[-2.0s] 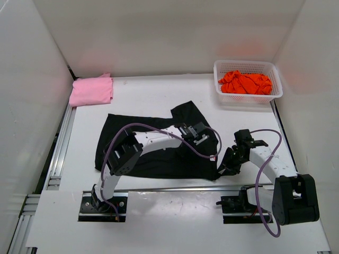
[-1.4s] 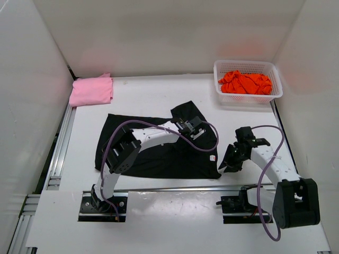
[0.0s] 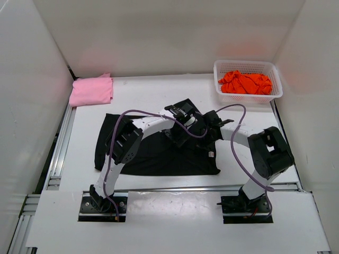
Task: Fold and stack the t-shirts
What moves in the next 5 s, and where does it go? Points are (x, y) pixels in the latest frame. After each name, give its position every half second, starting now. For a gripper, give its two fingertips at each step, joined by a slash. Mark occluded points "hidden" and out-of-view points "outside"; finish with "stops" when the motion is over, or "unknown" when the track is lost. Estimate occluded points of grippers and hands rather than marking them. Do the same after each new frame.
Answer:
black t-shirt: (159, 143) (160, 142) (160, 142) (160, 142) (160, 142) (160, 142) (160, 143) (160, 147) (160, 156) stops
robot's left gripper: (166, 137)/(177, 148) (166, 138)/(178, 148) (166, 133)/(178, 144) (168, 126)/(180, 137) (129, 113)/(146, 120) (81, 170)/(100, 165) (97, 167)/(102, 165) (93, 170)/(94, 170) (85, 185)/(100, 181) (70, 148)/(90, 142) (84, 127)/(100, 122)
robot's right gripper: (195, 152)/(195, 152) (196, 143)/(196, 143) (196, 134)/(196, 134) (205, 129)/(206, 129) (208, 160)/(225, 168) (206, 164)/(220, 173) (212, 166)/(212, 166) (217, 173)/(217, 173) (216, 184)/(226, 191) (207, 138)/(223, 145) (182, 101)/(195, 106)

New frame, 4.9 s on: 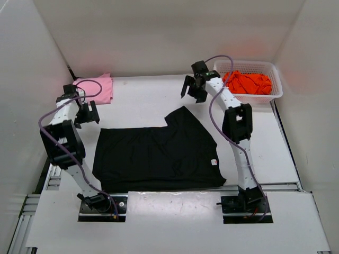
black t-shirt: (160, 156) (160, 156) (160, 156) (160, 157) (158, 162) (159, 167) stops
robot's left gripper: (81, 127)/(98, 123) (94, 126)/(110, 123) (96, 132)/(109, 130) (107, 132)/(108, 132) (100, 138)/(101, 138) (98, 148)/(100, 148) (93, 155)/(104, 156) (108, 121)/(125, 125) (171, 152)/(179, 160) (180, 151)/(185, 157) (181, 155)/(182, 155)
robot's right gripper: (183, 96)/(196, 101) (179, 99)/(189, 106) (182, 107)/(184, 108) (187, 117)/(187, 117) (201, 144)/(201, 144) (207, 154)/(207, 154) (205, 162)/(205, 162) (202, 166)/(202, 166) stops

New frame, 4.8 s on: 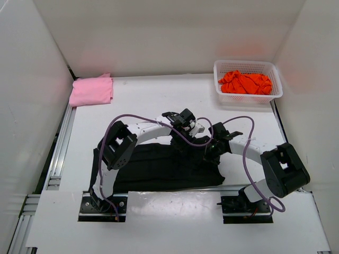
black t-shirt: (159, 167) (159, 166) (159, 166) (158, 167) (157, 167) (157, 167) (157, 167) (157, 167) (157, 167) (157, 163) (157, 157)
robot's left gripper: (180, 153)/(185, 157) (180, 154)/(181, 155) (175, 162)/(175, 163) (170, 166)/(174, 169) (165, 173)/(170, 179) (132, 151)/(140, 154) (109, 157)/(119, 157) (104, 158)/(114, 156) (89, 148)/(102, 146) (97, 150)/(102, 149) (90, 152)/(99, 150)
robot's right gripper: (200, 166)/(200, 166) (202, 165)/(202, 165) (203, 167)/(203, 167) (204, 172)/(207, 172) (196, 162)/(196, 162) (182, 155)/(182, 155) (180, 167)/(180, 167) (181, 175)/(181, 175) (194, 146)/(206, 147) (207, 141)/(214, 143) (199, 119)/(200, 119)

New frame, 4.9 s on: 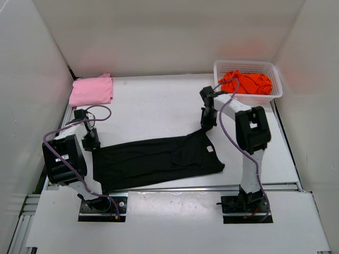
black t-shirt: (157, 160) (154, 147) (151, 137) (149, 136) (147, 135) (148, 130) (154, 123) (156, 122) (160, 121) stops
white plastic basket: (247, 81) (247, 81) (247, 81) (244, 78) (243, 78) (246, 80) (240, 78) (222, 79) (206, 86) stops
orange t-shirt: (245, 84) (245, 84) (245, 83) (243, 80) (242, 80) (244, 82) (240, 80) (222, 81) (205, 87) stops
robot's left gripper: (93, 151)/(98, 150) (87, 151)/(101, 147) (88, 152)/(102, 148) (88, 153)/(102, 149) (88, 153)/(103, 149) (93, 151)/(108, 147) (101, 150)/(115, 146) (84, 149)/(102, 144) (83, 152)/(102, 146) stops
robot's right gripper: (204, 131)/(205, 131) (183, 86)/(195, 92) (203, 114)/(211, 120) (204, 114)/(206, 116) (186, 99)/(187, 100) (185, 92)/(185, 92) (182, 77)/(190, 89) (166, 108)/(181, 115) (192, 124)/(206, 132) (201, 113)/(212, 126) (206, 100)/(210, 116)

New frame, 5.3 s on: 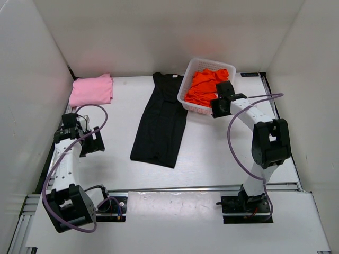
black t-shirt: (162, 121) (161, 123) (160, 123) (160, 123) (160, 123) (160, 123) (160, 123) (160, 123) (165, 129) (169, 139) (169, 139)
white plastic basket: (207, 86) (199, 85) (219, 96) (229, 99) (236, 99) (239, 99) stops
orange t-shirt: (206, 87) (196, 84) (215, 95) (224, 98) (230, 98) stops
robot's left gripper: (85, 155)/(103, 150) (86, 155)/(104, 150) (86, 155)/(104, 150) (86, 155)/(104, 150) (88, 156)/(106, 151) (99, 151)/(117, 149) (102, 152)/(119, 151) (100, 152)/(118, 152) (106, 152)/(124, 154) (118, 155)/(134, 162) (130, 99)/(146, 103)
robot's right gripper: (211, 106)/(213, 114) (217, 101)/(218, 102) (239, 117)/(239, 119) (259, 116)/(259, 118) (253, 109)/(259, 126) (209, 102)/(226, 110) (171, 164)/(184, 165) (169, 165)/(169, 165) (182, 176)/(182, 176) (189, 180)/(198, 178) (176, 81)/(186, 83)

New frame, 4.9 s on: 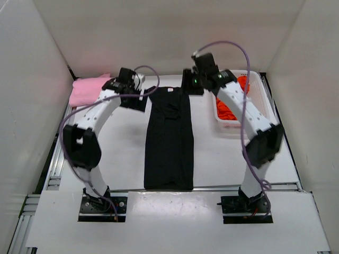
robot's left gripper: (128, 107)/(144, 111) (140, 98)/(155, 102) (134, 119)/(149, 123) (130, 150)/(145, 157) (133, 171)/(144, 185) (138, 173)/(147, 187) (147, 150)/(160, 163) (139, 174)/(149, 181) (146, 181)/(154, 187) (149, 188)/(150, 189) (149, 182)/(150, 183)
robot's right gripper: (179, 93)/(188, 94) (182, 94)/(191, 100) (183, 95)/(194, 101) (184, 126)/(199, 127) (188, 178)/(202, 177) (188, 183)/(200, 182) (187, 181)/(199, 181) (189, 178)/(201, 180) (189, 180)/(201, 182) (189, 182)/(195, 183) (190, 182)/(190, 182)

